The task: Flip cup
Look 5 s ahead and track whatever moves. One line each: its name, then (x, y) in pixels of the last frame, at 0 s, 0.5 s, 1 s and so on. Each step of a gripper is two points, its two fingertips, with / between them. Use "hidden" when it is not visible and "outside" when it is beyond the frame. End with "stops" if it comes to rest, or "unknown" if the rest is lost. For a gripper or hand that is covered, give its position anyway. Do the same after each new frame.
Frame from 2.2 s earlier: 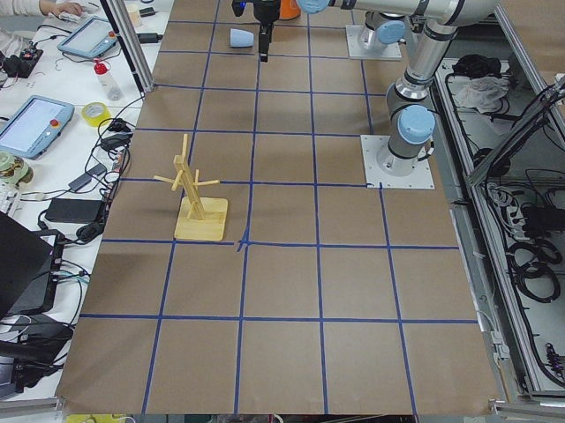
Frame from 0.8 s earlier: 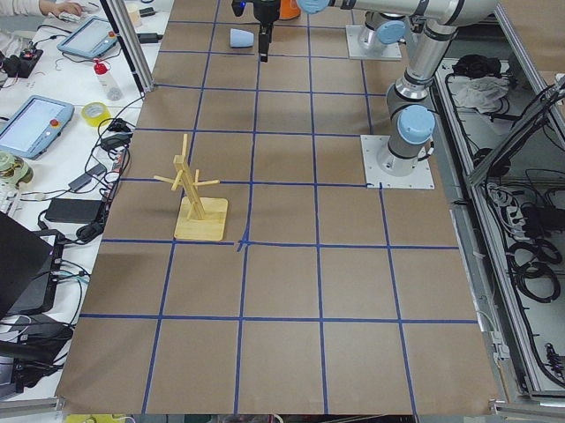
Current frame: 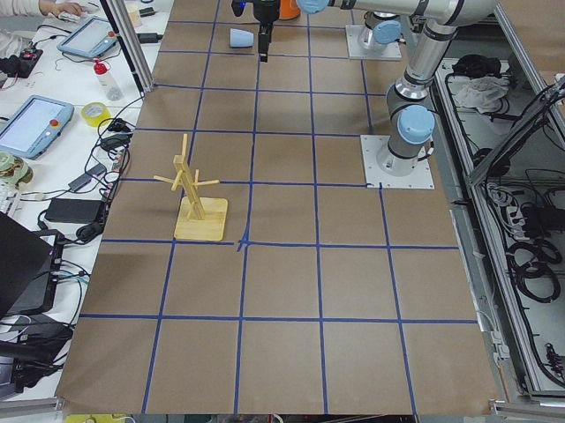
light blue cup: (241, 38) (241, 38) (240, 37) (239, 37) (238, 36) (239, 53) (240, 71) (241, 88) (245, 91) stops
robot's right gripper: (247, 2)/outside (239, 21)/(241, 10) (238, 42)/(239, 32) (241, 48)/(241, 38) (238, 46)/(238, 38) (238, 60)/(231, 52) (245, 81)/(231, 74) (250, 93)/(234, 89) (253, 95)/(236, 92) (257, 94)/(237, 91) (264, 67)/(242, 64)

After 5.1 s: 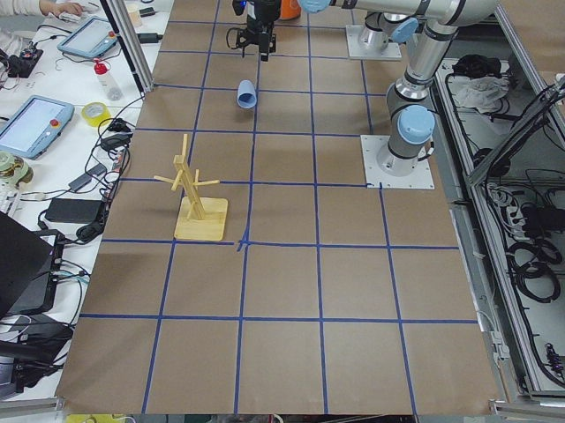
light blue cup: (246, 94) (246, 94) (246, 94) (246, 94) hidden hidden hidden hidden hidden (226, 86) (220, 109)
robot's left gripper: (264, 62)/(268, 44) (263, 64)/(266, 44) (251, 93)/(252, 71) (246, 101)/(246, 79) (247, 103)/(245, 81) (248, 99)/(243, 78) (245, 90)/(241, 80) (240, 79)/(239, 78) (228, 69)/(228, 68) (224, 80)/(223, 79) (225, 102)/(225, 101)
robot's right gripper: (266, 59)/(245, 56) (283, 25)/(260, 19) (277, 2)/outside outside outside outside outside stops

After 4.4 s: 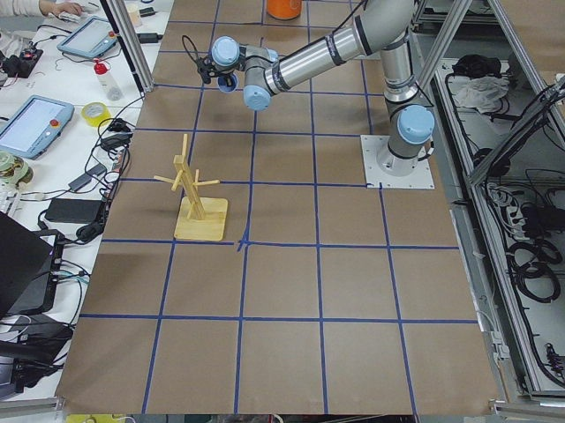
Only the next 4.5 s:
light blue cup: (228, 81) (221, 104) (214, 127) (210, 140) (208, 143) stops
robot's left gripper: (224, 77)/(223, 76) (225, 98)/(225, 97) (219, 120)/(219, 119) (211, 135)/(212, 134) (211, 138)/(212, 137) (210, 138)/(215, 129) (221, 111)/(232, 94) (253, 66)/(259, 50) (271, 52)/(276, 36) (269, 59)/(272, 42)

